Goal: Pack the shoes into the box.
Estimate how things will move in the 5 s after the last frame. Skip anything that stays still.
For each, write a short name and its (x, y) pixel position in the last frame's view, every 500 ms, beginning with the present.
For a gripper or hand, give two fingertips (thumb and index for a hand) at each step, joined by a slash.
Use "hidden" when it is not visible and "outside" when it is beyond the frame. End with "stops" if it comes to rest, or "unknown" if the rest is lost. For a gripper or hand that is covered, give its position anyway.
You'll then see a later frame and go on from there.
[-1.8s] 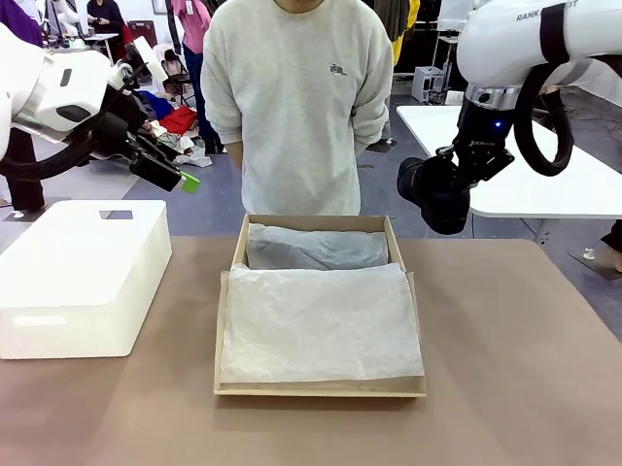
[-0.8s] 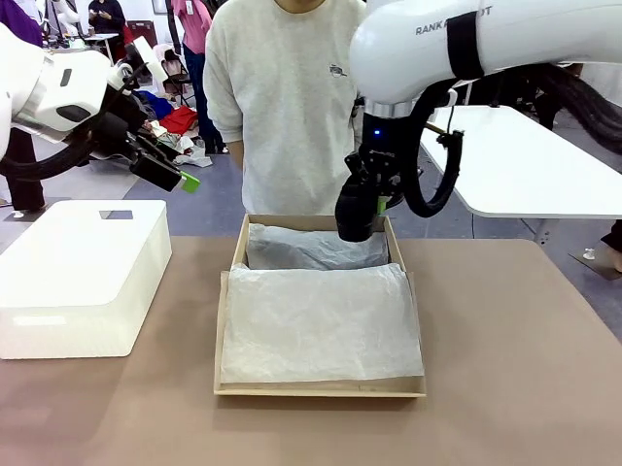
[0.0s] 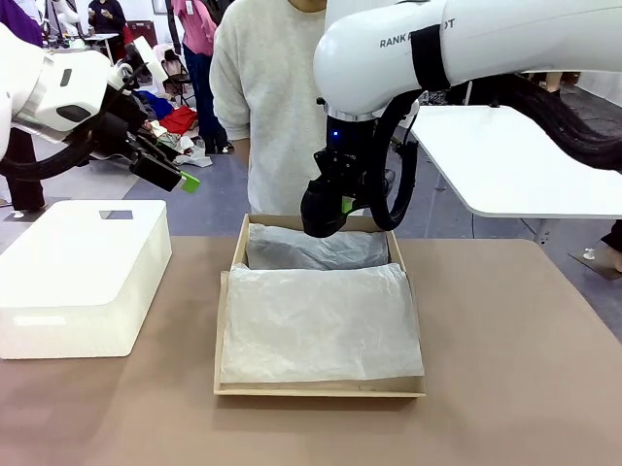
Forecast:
black leather shoe: (343, 199) (344, 200) (345, 203) (337, 212) (322, 228) (317, 240) (319, 250) (317, 256) (313, 269) (311, 279) (311, 279)
white tissue paper sheet: (321, 324) (321, 324) (321, 324) (321, 324) (321, 324) (321, 324) (321, 324) (321, 324) (315, 313) (310, 302) (310, 302)
robot's right gripper: (347, 210)/(345, 209) (346, 210)/(344, 209) (329, 212)/(328, 210) (309, 224)/(309, 222) (289, 238)/(290, 237) (284, 246)/(284, 244) (287, 259)/(287, 258) (290, 266)/(290, 265) (290, 266)/(291, 257) (292, 240)/(296, 219) (296, 230)/(301, 202)

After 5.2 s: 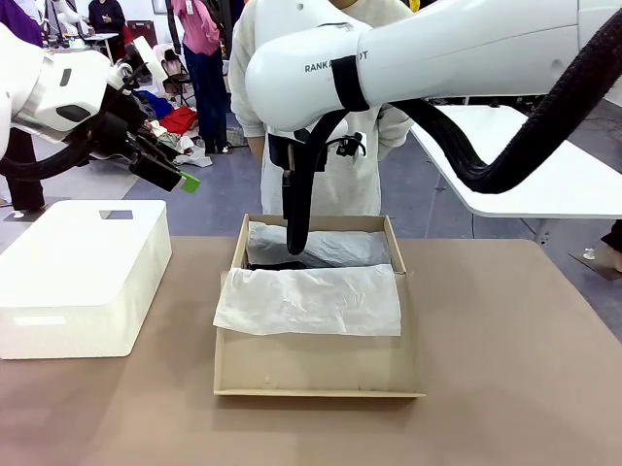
black leather shoe: (311, 279) (311, 279) (311, 279) (312, 273) (314, 265) (315, 261) (315, 264) (316, 267) hidden hidden hidden
white tissue paper sheet: (310, 302) (310, 302) (310, 302) (309, 303) (309, 305) (310, 305) (313, 302) (317, 299) (310, 259) (317, 244) (316, 253)
hand on the left: outside (263, 217)/(258, 229) (265, 207)/(256, 220) (273, 213)/(266, 226) (285, 230)/(284, 240) (291, 245)/(291, 256) (288, 257)/(284, 272) (285, 270)/(276, 288) (295, 224)/(291, 237) (292, 214)/(295, 223) (301, 217)/(287, 235)
hand on the right: outside outside (377, 217)/(380, 229) (377, 217)/(380, 229) (377, 216)/(380, 228) (371, 211)/(375, 223) (357, 199)/(361, 210) (343, 188)/(348, 198) (334, 190)/(339, 176) (335, 210)/(338, 226) (328, 205)/(345, 236)
robot's right gripper: (295, 231)/(300, 203) (304, 221)/(304, 193) (366, 189)/(336, 167) (437, 187)/(387, 179) (443, 189)/(393, 183) (443, 189)/(394, 183) (476, 168)/(434, 170) (492, 172)/(477, 180) (492, 184)/(488, 188) (487, 191)/(487, 191) (487, 191)/(487, 191)

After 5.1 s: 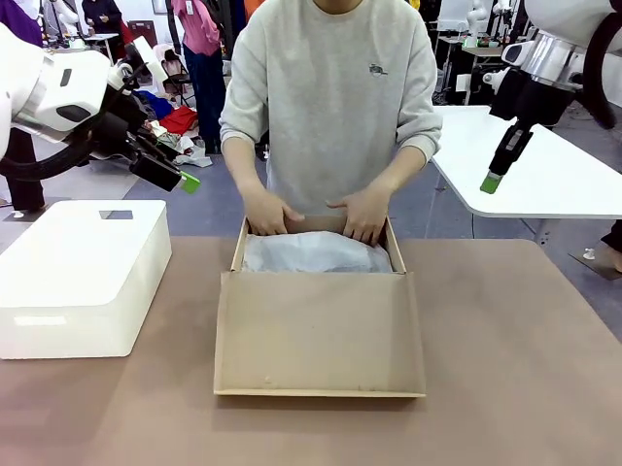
hand on the left: (303, 217)/(286, 238) (317, 159)/(309, 169) (277, 213)/(269, 223) (290, 211)/(284, 222) (292, 204)/(288, 210) outside outside outside outside outside outside
hand on the right: (327, 204)/(346, 238) (406, 182)/(408, 197) (403, 228)/(406, 238) (407, 228)/(411, 238) (402, 222)/(404, 230) outside outside outside outside outside outside
robot's right gripper: (487, 191)/(487, 191) (485, 196)/(485, 196) (485, 217)/(485, 218) (486, 236)/(486, 236) (486, 240)/(486, 240) (485, 241)/(485, 241) (474, 268)/(474, 268) (459, 289)/(459, 290) (451, 306)/(451, 306) (449, 310)/(449, 310) (444, 316)/(444, 317)

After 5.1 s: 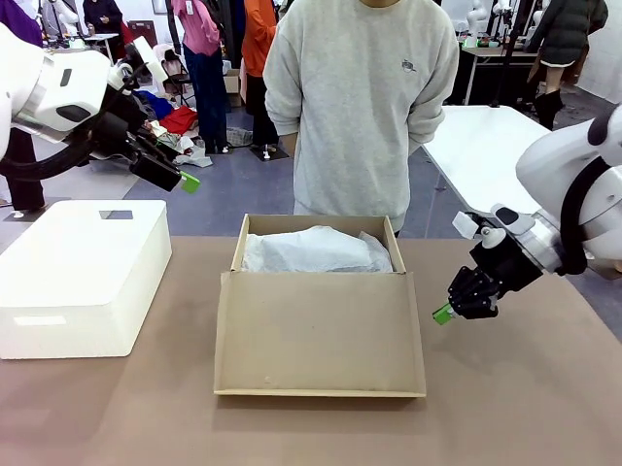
cardboard shoebox with hinged lid: (319, 306) (319, 306) (319, 306) (319, 306) (319, 306) (318, 293) (318, 276) (318, 266) stops
robot's right gripper: (440, 319)/(440, 319) (426, 315)/(426, 315) (421, 324)/(421, 324) (415, 333)/(415, 333) (407, 338)/(407, 338) (403, 329)/(403, 329) (403, 304)/(403, 304) (400, 274)/(400, 275) (395, 246)/(395, 246) (388, 230)/(388, 230) (388, 231)/(388, 232)

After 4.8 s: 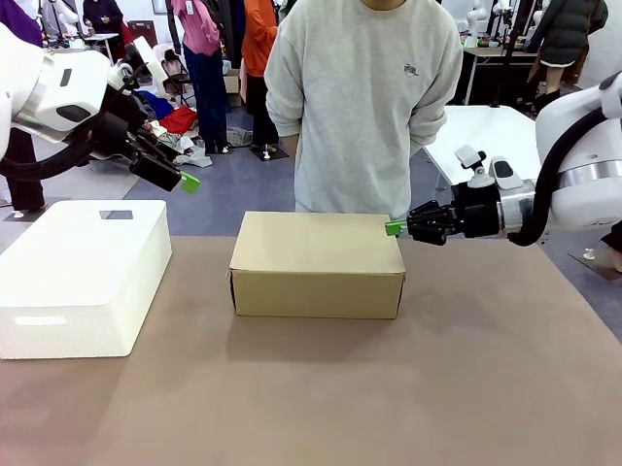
robot's left gripper: (195, 186)/(176, 157) (195, 186)/(176, 157) (197, 186)/(177, 159) (231, 177)/(206, 158) (254, 176)/(228, 162) (267, 180)/(255, 174) (276, 186)/(275, 186) (277, 187)/(277, 187) (281, 189)/(280, 189) (298, 194)/(298, 194) (310, 198)/(309, 198)
robot's right gripper: (388, 229)/(388, 229) (388, 232)/(388, 232) (388, 232)/(388, 232) (394, 215)/(395, 222) (415, 199)/(414, 221) (434, 189)/(430, 221) (446, 190)/(440, 226) (445, 190)/(441, 225) (458, 179)/(451, 215) (466, 165)/(455, 201) (467, 156)/(454, 191)

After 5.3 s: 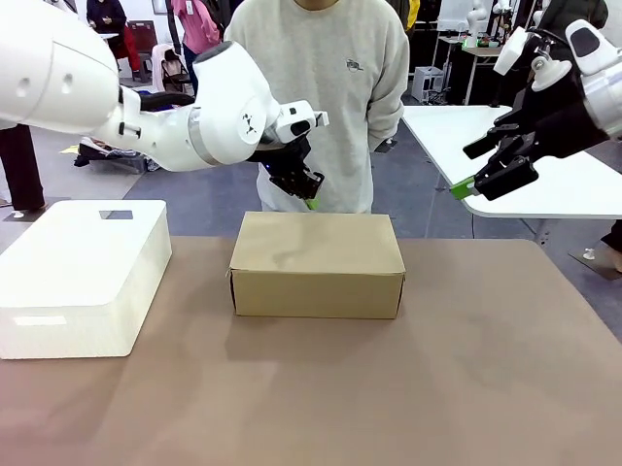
cardboard shoebox with hinged lid: (318, 265) (318, 265) (318, 265) (318, 265) (318, 265) (318, 265) (319, 264) (324, 260) (329, 257) (395, 227) (489, 185)
hand on the left: outside outside outside outside outside outside outside outside outside (328, 194)/(328, 229) (433, 172)/(455, 211)
hand on the right: outside outside outside outside outside outside (381, 220)/(391, 237) (386, 216)/(400, 236) (391, 211)/(409, 236) (419, 180)/(444, 195) (457, 139)/(489, 134)
robot's left gripper: (315, 206)/(315, 205) (319, 223)/(318, 223) (320, 223)/(320, 223) (315, 190)/(314, 190) (315, 194)/(315, 194) (310, 194)/(310, 194) (276, 200)/(262, 195) (248, 193)/(216, 175) (252, 179)/(217, 157) stops

